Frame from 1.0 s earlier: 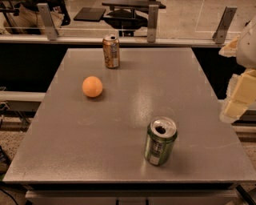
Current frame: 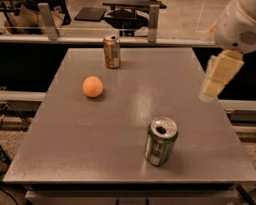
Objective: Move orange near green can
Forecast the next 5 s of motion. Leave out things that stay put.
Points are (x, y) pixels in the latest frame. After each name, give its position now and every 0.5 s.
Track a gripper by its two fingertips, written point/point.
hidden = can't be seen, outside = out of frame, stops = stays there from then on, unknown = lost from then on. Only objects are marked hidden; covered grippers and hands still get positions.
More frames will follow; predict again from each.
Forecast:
orange fruit: (92, 87) (92, 87) (92, 87) (92, 87) (92, 87) (92, 87) (92, 87) (92, 87) (92, 87) (97, 87) (111, 85)
robot gripper: (206, 99)/(206, 83) (175, 87)/(176, 74) (137, 87)/(140, 74) (115, 94)/(119, 80) (100, 98)/(104, 84) (92, 100)/(96, 86) (87, 103)/(91, 88) (88, 104)/(92, 88) (90, 99)/(92, 89) (94, 98)/(97, 88) (107, 95)/(110, 86)

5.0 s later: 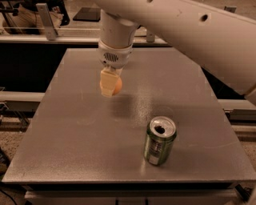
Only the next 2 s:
orange fruit: (111, 85) (127, 91) (136, 103) (135, 113) (134, 122)
robot gripper: (107, 95)/(110, 86) (122, 103)/(125, 92) (131, 115)/(134, 104) (130, 125)/(133, 113) (128, 135)/(132, 123)

